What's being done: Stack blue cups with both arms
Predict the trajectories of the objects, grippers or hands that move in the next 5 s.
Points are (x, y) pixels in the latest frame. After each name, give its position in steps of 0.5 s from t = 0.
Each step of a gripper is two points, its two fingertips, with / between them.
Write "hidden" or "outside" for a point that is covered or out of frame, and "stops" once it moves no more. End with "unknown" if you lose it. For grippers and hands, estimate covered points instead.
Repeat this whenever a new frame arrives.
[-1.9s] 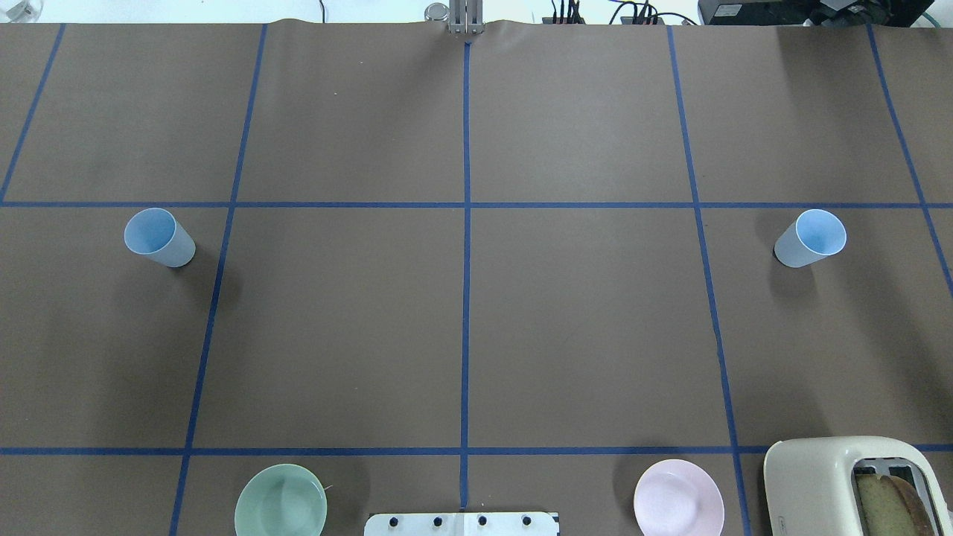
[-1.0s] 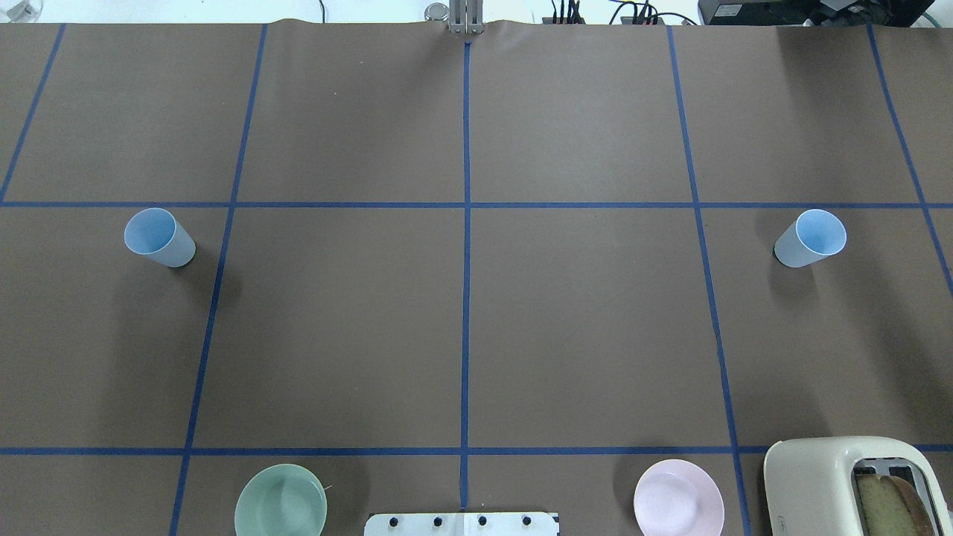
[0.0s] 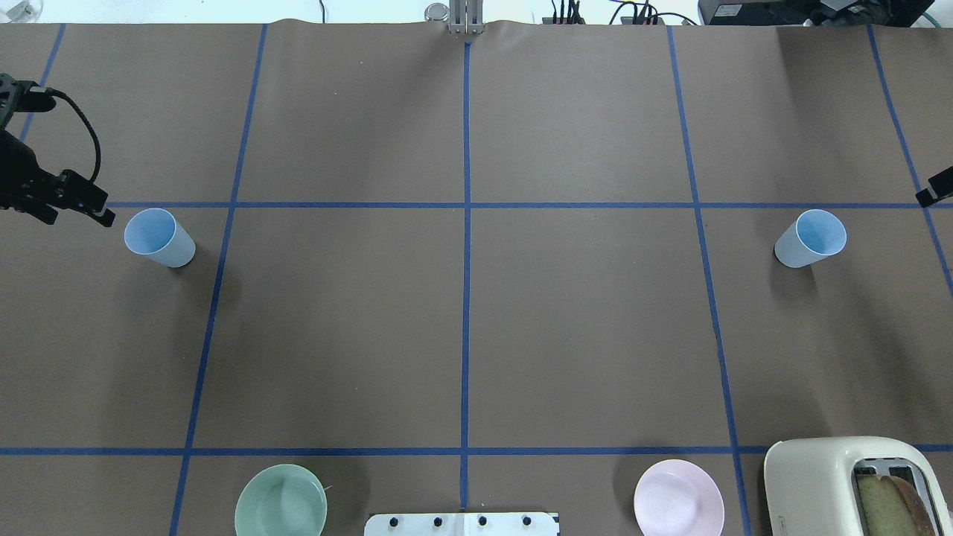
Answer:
light blue cup: (158, 237) (158, 237) (158, 237) (165, 239) (184, 232) (227, 218) (298, 219) (370, 220) (411, 228) (430, 240) (449, 252)
robot's left gripper: (56, 217)/(110, 220) (101, 223)/(148, 225) (122, 235)/(157, 236) (134, 244)/(160, 245) (157, 238)/(159, 238) (206, 213)/(207, 212) (292, 224)/(293, 224) (356, 227)/(358, 227) (401, 234)/(402, 234) (421, 245)/(423, 245) (432, 256)/(433, 256)
robot's right gripper: (923, 200)/outside (917, 203)/outside (916, 204)/outside (914, 205)/outside (913, 205)/outside (910, 208)/outside (890, 221)/(935, 211) (869, 222)/(911, 211) (854, 218)/(895, 207) (840, 222)/(879, 211) (826, 225)/(863, 214)

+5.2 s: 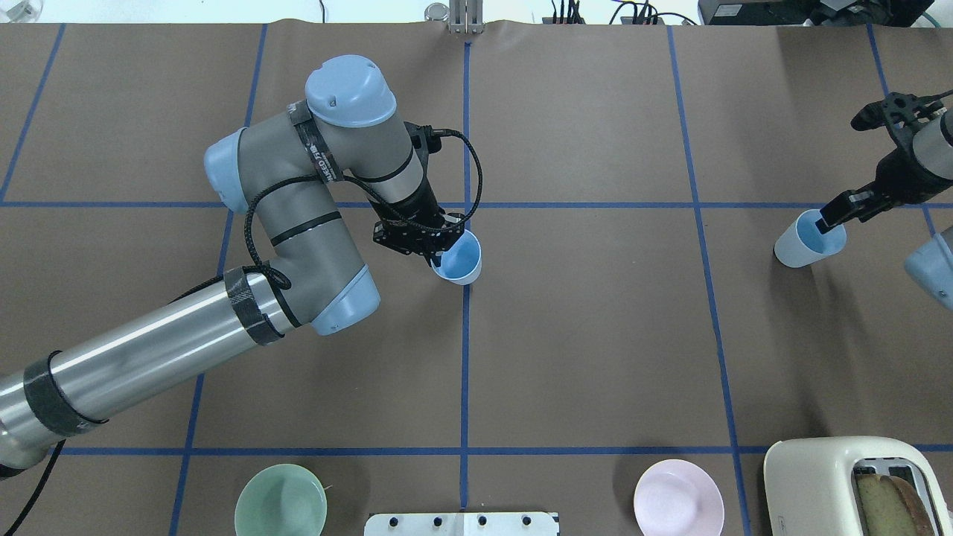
light blue cup: (810, 238) (810, 238) (810, 239) (807, 238) (802, 233) (776, 207) (739, 182) (664, 192) (591, 204) (534, 208) (494, 212)
robot's left gripper: (434, 259)/(435, 259) (437, 265)/(439, 265) (437, 267)/(440, 266) (425, 258)/(459, 256) (403, 232)/(454, 227) (345, 209)/(398, 204) (256, 184)/(310, 187) (179, 169)/(231, 179) (148, 173)/(197, 187) (142, 176)/(191, 191) (141, 178)/(190, 192)
robot's right gripper: (822, 227)/(859, 216) (817, 233)/(850, 222) (818, 235)/(845, 226) (828, 233)/(831, 233) (823, 228)/(824, 227) (798, 204)/(800, 203) (767, 174)/(769, 174) (685, 189)/(687, 189) (615, 208)/(617, 208) (560, 207)/(562, 207) (516, 209)/(518, 209)

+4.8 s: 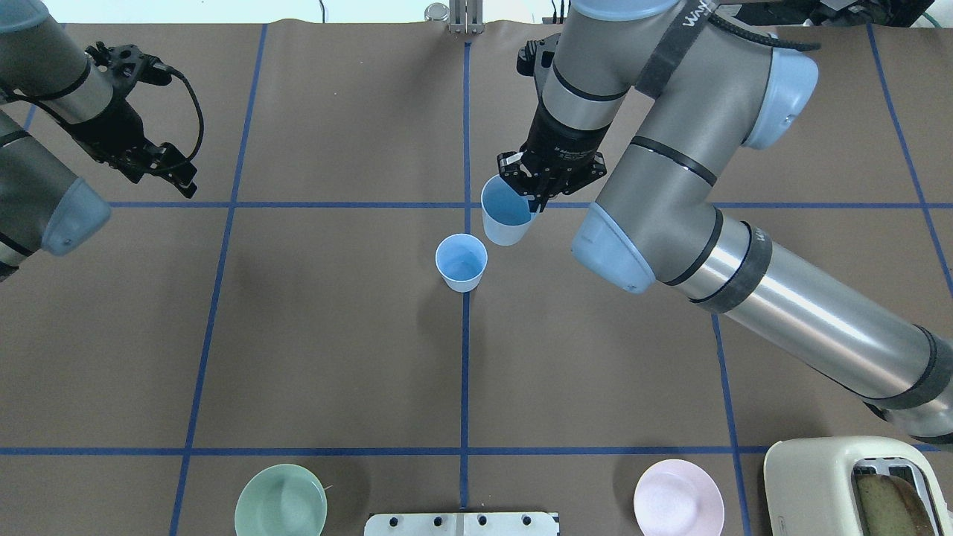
light blue cup: (508, 208) (474, 217) (464, 228) (460, 235) (459, 243) (463, 259) stops
robot's left gripper: (141, 178)/(190, 192) (141, 179)/(190, 193) (141, 180)/(191, 194) (141, 180)/(190, 194) (142, 181)/(191, 195) (142, 182)/(191, 196) (138, 175)/(187, 189) (91, 142)/(141, 159) outside/(8, 128) outside outside
robot's right gripper: (534, 208)/(536, 208) (499, 214)/(501, 214) (491, 226)/(492, 226) (487, 234)/(489, 234) (485, 238)/(487, 238) (476, 240)/(500, 239) (467, 222)/(528, 219) (550, 170)/(610, 170) (660, 114)/(721, 113) (801, 102)/(865, 98) outside

